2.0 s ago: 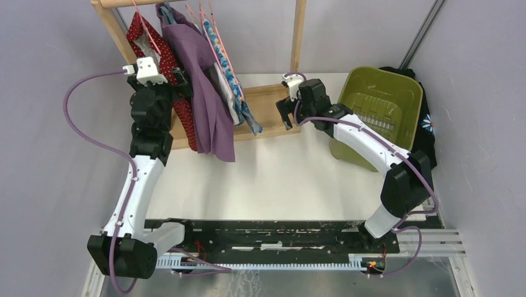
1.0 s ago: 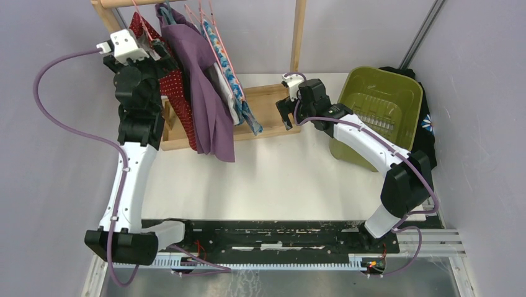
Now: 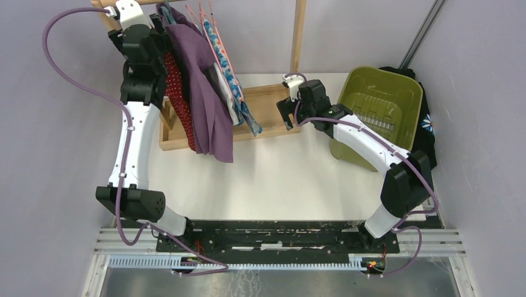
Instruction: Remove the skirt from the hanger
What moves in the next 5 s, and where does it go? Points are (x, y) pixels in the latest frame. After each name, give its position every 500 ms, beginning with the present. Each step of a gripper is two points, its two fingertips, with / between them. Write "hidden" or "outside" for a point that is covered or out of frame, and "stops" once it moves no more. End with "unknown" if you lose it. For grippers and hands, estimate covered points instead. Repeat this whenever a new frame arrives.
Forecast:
red polka-dot skirt: (168, 79) (168, 81) (166, 88) (162, 85) (165, 86) (167, 96) (172, 114) (176, 130) (168, 116) (197, 113) (217, 117)
pink wire hanger: (148, 37) (147, 37) (142, 37) (136, 34) (135, 34) (137, 45) (150, 61) (169, 72) (153, 81) (173, 85) (203, 73)
purple garment: (201, 89) (201, 89) (201, 90) (200, 90) (200, 90) (200, 90) (200, 91) (202, 92) (201, 93) (204, 89) (203, 79)
robot's left gripper: (133, 43)/(157, 32) (132, 48)/(152, 40) (137, 51)/(144, 49) (139, 50)/(139, 50) (136, 40)/(136, 40) (140, 56)/(140, 56) (159, 76)/(159, 76) (181, 85)/(181, 85) (164, 90)/(164, 90) (188, 93)/(188, 93) (213, 82)/(213, 82)
robot's right gripper: (284, 120)/(303, 109) (284, 120)/(303, 109) (285, 122)/(303, 111) (285, 122)/(303, 112) (285, 123)/(303, 113) (284, 124)/(302, 114) (275, 128)/(292, 115) (279, 128)/(296, 115) (283, 126)/(301, 114) (290, 119)/(310, 107) (286, 101)/(307, 89)

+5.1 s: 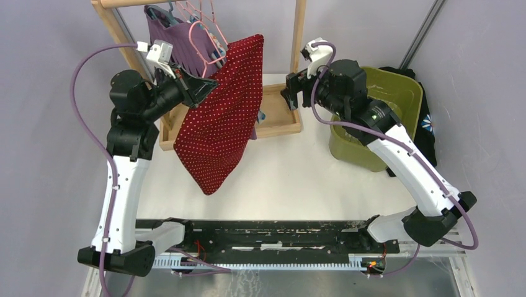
red polka-dot skirt: (222, 118) (228, 121) (228, 122) (228, 129) (231, 129) (235, 123) (249, 105) (254, 80) (251, 75) (245, 92) (239, 111)
pink wire hanger: (211, 69) (227, 68) (231, 71) (232, 75) (230, 75) (231, 68) (235, 61) (229, 52) (223, 50) (226, 61) (227, 76)
purple garment: (202, 75) (215, 119) (217, 132) stops
teal plastic hanger: (171, 29) (168, 34) (171, 38) (172, 37) (170, 34) (171, 33) (171, 32) (170, 33) (171, 33) (169, 37) (169, 39)
blue floral garment: (228, 69) (222, 59) (220, 57) (221, 58) (222, 59) (224, 59) (227, 59) (221, 58) stops
white garment: (216, 70) (210, 62) (210, 61) (210, 61) (210, 62) (213, 62) (215, 62) (209, 62) (205, 61) stops
robot's left gripper: (217, 82)/(217, 82) (232, 82)/(232, 82) (236, 85)/(236, 85) (234, 87)/(234, 87) (232, 89)/(232, 89) (229, 75)/(229, 75) (238, 67)/(238, 67) (235, 64)/(235, 64) (225, 52)/(225, 52) (227, 73)/(227, 73) (229, 87)/(229, 87)
robot's right gripper: (281, 91)/(302, 80) (247, 83)/(267, 70) (239, 82)/(258, 70) (246, 82)/(246, 82) (261, 82)/(261, 82) (255, 93)/(255, 93) (243, 107)/(243, 107) (233, 130)/(233, 130) (241, 159)/(241, 159) (242, 131)/(260, 115) (234, 114)/(254, 96)

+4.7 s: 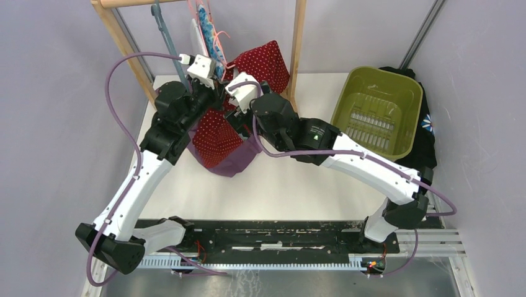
red polka-dot skirt: (241, 104) (237, 118) (225, 135) (225, 139) (223, 143) (222, 146) (231, 144) (225, 148) (221, 151) (223, 146) (228, 142)
pink wire hanger: (228, 70) (226, 82) (220, 96) (220, 100) (218, 107) (217, 109) (225, 105) (222, 109) (220, 108) (218, 104) (219, 103)
blue floral garment: (216, 59) (220, 62) (222, 66) (224, 67) (222, 69) stops
robot's left gripper: (229, 81)/(229, 81) (225, 91)/(225, 91) (220, 104)/(220, 104) (219, 110)/(219, 110) (216, 119)/(216, 119) (216, 125)/(216, 125) (222, 116)/(222, 116) (219, 124)/(219, 124) (217, 123)/(217, 123) (216, 118)/(216, 118) (216, 118)/(216, 118)
robot's right gripper: (236, 119)/(256, 101) (238, 105)/(258, 90) (259, 84)/(261, 83) (267, 82)/(267, 82) (270, 77)/(270, 77) (266, 77)/(266, 77) (282, 78)/(282, 78) (271, 75)/(271, 75) (267, 87)/(267, 87) (265, 81)/(265, 81) (272, 71)/(272, 71)

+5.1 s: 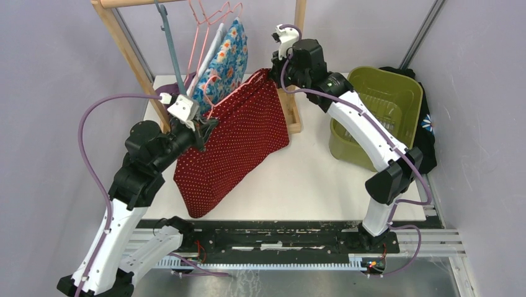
red polka-dot skirt: (230, 141) (235, 135) (231, 145) (226, 156) (234, 152) (236, 146) (233, 143) (236, 133) (240, 122) (245, 127) (268, 130)
pink wire hanger: (220, 103) (223, 101) (225, 97) (227, 94) (234, 62) (233, 43) (233, 41) (248, 24) (245, 15) (248, 14) (243, 27)
blue floral garment: (220, 72) (220, 72) (221, 72) (221, 72) (223, 70) (226, 70) (225, 71) (220, 76) (219, 81) stops
robot's left gripper: (216, 119)/(216, 119) (217, 121)/(217, 121) (219, 126)/(219, 126) (219, 113)/(219, 113) (227, 71)/(227, 71) (232, 58)/(232, 58) (229, 58)/(229, 58) (245, 39)/(245, 39) (242, 23)/(242, 23) (248, 27)/(248, 27) (229, 31)/(240, 32)
robot's right gripper: (273, 72)/(273, 72) (277, 66)/(277, 66) (268, 75)/(268, 75) (270, 94)/(270, 94) (257, 123)/(257, 123) (259, 134)/(259, 134) (260, 138)/(260, 138) (261, 129)/(261, 129) (260, 121)/(260, 121) (263, 119)/(263, 119) (269, 123)/(269, 123)

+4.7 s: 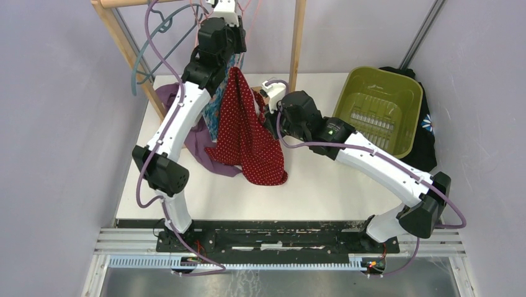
red polka-dot skirt: (246, 134) (288, 126) (332, 105) (362, 85) (377, 76) (384, 75) (391, 88) (396, 103) (374, 113) (364, 119) (365, 123)
pink wire hanger: (247, 16) (240, 36) (240, 43) (239, 46) (240, 48) (242, 47) (242, 48) (240, 46) stops
robot's left gripper: (239, 31)/(245, 32) (214, 33)/(228, 34) (209, 66)/(223, 68) (203, 88)/(216, 90) (203, 104)/(216, 106) (204, 107)/(216, 109) (205, 109)/(217, 112) (206, 112)/(219, 114) (207, 112)/(219, 114) (204, 109)/(221, 111) (200, 99)/(222, 101)
robot's right gripper: (265, 123)/(265, 123) (293, 96)/(293, 96) (377, 14)/(377, 14) (388, 6)/(388, 6) outside outside outside (451, 11)/(451, 11) (374, 64)/(374, 64) (354, 94)/(361, 94) (357, 77)/(377, 77)

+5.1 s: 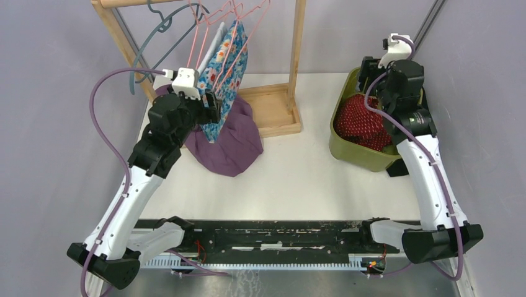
teal plastic hanger: (161, 40) (161, 40) (162, 40) (162, 41) (161, 41) (161, 41) (163, 41) (162, 41) (169, 43) (185, 40) (194, 38)
robot's left gripper: (199, 97)/(221, 100) (177, 88)/(202, 87) (172, 83)/(197, 81) (168, 48)/(194, 45) (170, 34)/(195, 32) (177, 28)/(200, 28) (191, 29)/(207, 32) (194, 38)/(212, 40) (203, 44)/(203, 44) (195, 38)/(195, 38) (200, 52)/(200, 52)
robot's right gripper: (359, 73)/(379, 73) (339, 86)/(355, 85) (324, 91)/(340, 89) (320, 93)/(335, 90) (318, 94)/(333, 92) (318, 96)/(333, 93) (320, 95)/(334, 93) (320, 96)/(335, 93) (320, 96)/(335, 93) (319, 96)/(333, 94) (318, 100)/(331, 98)

